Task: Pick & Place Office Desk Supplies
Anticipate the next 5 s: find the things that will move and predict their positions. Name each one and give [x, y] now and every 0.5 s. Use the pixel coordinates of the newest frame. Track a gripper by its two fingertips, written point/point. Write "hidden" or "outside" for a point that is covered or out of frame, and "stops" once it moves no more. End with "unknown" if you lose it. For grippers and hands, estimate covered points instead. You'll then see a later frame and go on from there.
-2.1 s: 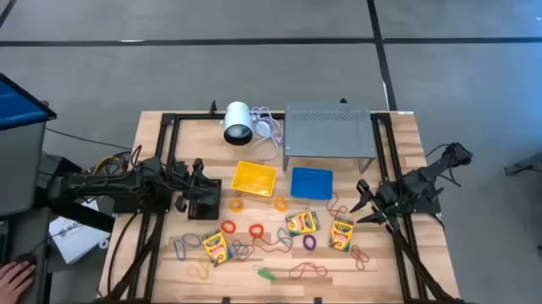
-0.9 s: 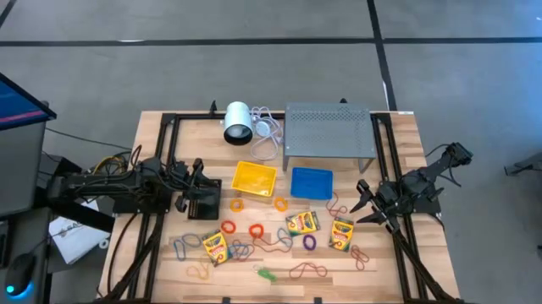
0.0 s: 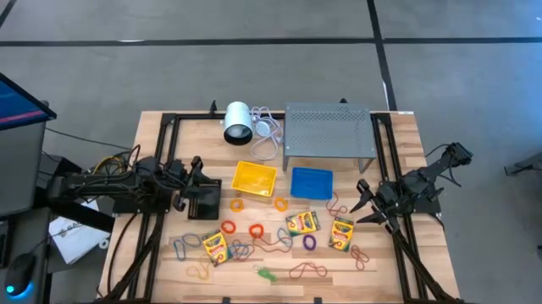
robot's left gripper: [216, 183]/[213, 191] [215, 182]/[211, 190] [214, 181]/[210, 189] [222, 171]/[221, 177] [221, 168]/[219, 176] [229, 169]/[228, 176] [233, 169]/[231, 177] stops
robot's right gripper: [356, 222]/[350, 213] [356, 220]/[350, 211] [356, 217]/[350, 208] [352, 202]/[349, 195] [361, 194]/[358, 189] [349, 199]/[348, 195] [358, 198]/[359, 197] [354, 207]/[357, 203] [345, 220]/[351, 211] stops

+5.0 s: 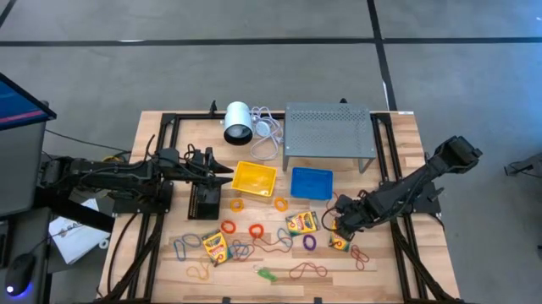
yellow crayon box: [341, 234] [341, 234] [341, 234] [340, 233] [337, 232] [336, 229] [334, 216] [327, 201] [314, 189] [311, 185] [310, 184]
robot's right gripper: [345, 220]/[349, 214] [345, 221]/[349, 214] [344, 222]/[348, 216] [346, 221]/[348, 217] [348, 223]/[348, 223] [345, 221]/[345, 220] [343, 210]/[343, 210] [335, 201]/[335, 201] [326, 187]/[326, 187] [319, 185]/[319, 185] [319, 183]/[319, 183]

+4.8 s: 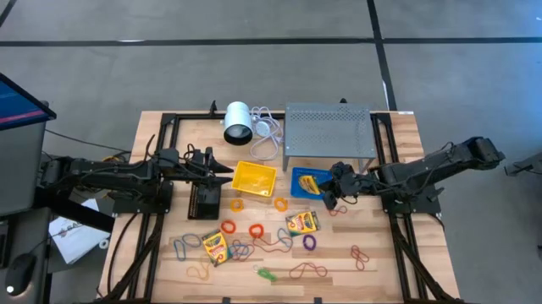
robot's right gripper: [318, 185]/[318, 185] [321, 183]/[321, 183] [319, 187]/[324, 182] [320, 192]/[325, 187] [321, 191]/[328, 184] [323, 184]/[331, 178] [329, 181]/[336, 174] [338, 206]/[340, 199] [334, 215]/[336, 208] stops

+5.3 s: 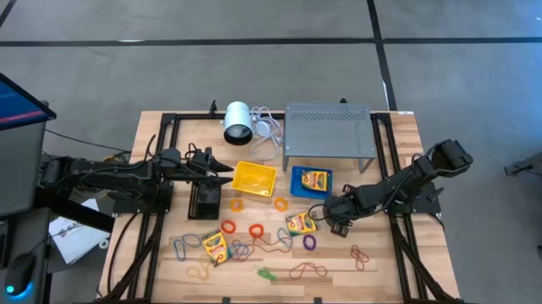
red rubber band: hidden hidden [338, 209] [327, 209] [302, 203] [282, 200] [276, 202] [275, 201] [274, 197] [272, 183] [269, 180]
robot's left gripper: [234, 170]/[233, 179] [234, 170]/[233, 179] [234, 171]/[233, 179] [238, 177]/[235, 189] [264, 185]/[261, 199] [278, 195]/[274, 210] [278, 196]/[276, 207] [277, 201]/[277, 201] [278, 194]/[278, 194] [268, 182]/[268, 182] [266, 177]/[266, 177]
robot's right gripper: [336, 214]/[338, 209] [340, 211]/[340, 211] [340, 212]/[340, 212] [326, 208]/[326, 208] [304, 200]/[304, 200] [283, 198]/[283, 198] [278, 201]/[278, 201] [277, 202]/[277, 202] [276, 201]/[276, 196] [279, 189]/[279, 176] [279, 188]/[280, 177]

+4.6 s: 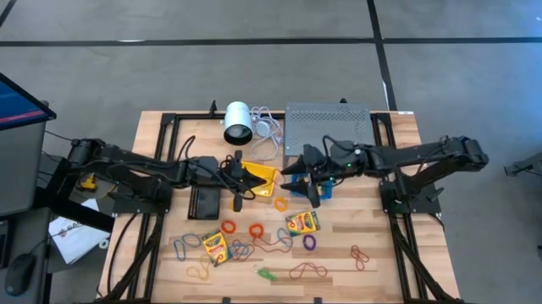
red rubber band: [270, 181] [268, 180] [265, 180] [259, 180] [256, 181] stops
robot's left gripper: [267, 181]/[267, 181] [266, 177]/[266, 177] [266, 178]/[266, 178] [263, 172]/[263, 172] [257, 169]/[257, 169] [258, 174]/[258, 174] [257, 178]/[257, 180] [255, 170]/[259, 184] [252, 185]/[253, 196] [241, 201]/[243, 211] [237, 204]/[239, 217]
robot's right gripper: [281, 186]/[281, 174] [278, 187]/[278, 177] [278, 179]/[280, 166] [282, 179]/[286, 167] [285, 189]/[288, 176] [297, 203]/[301, 189] [304, 211]/[309, 197] [303, 213]/[307, 199] [305, 212]/[309, 198] [306, 213]/[311, 199] [310, 217]/[313, 202]

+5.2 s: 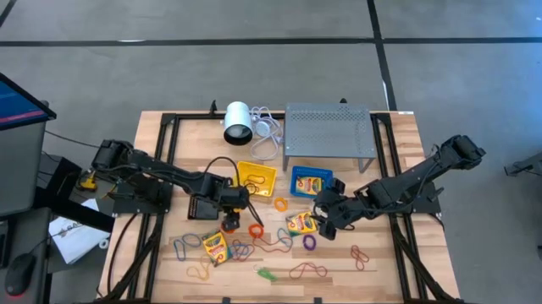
orange hair tie: [236, 204] [236, 204] hidden hidden hidden hidden hidden [200, 182] hidden hidden hidden
robot's left gripper: [237, 204]/[239, 217] [238, 203]/[240, 215] [236, 206]/[237, 218] [237, 209]/[237, 215] [237, 211]/[237, 211] [239, 204]/[239, 204] [221, 184]/[221, 184] [197, 190]/[197, 190] [203, 197]/[203, 197] [206, 203]/[206, 203] [207, 205]/[207, 205]

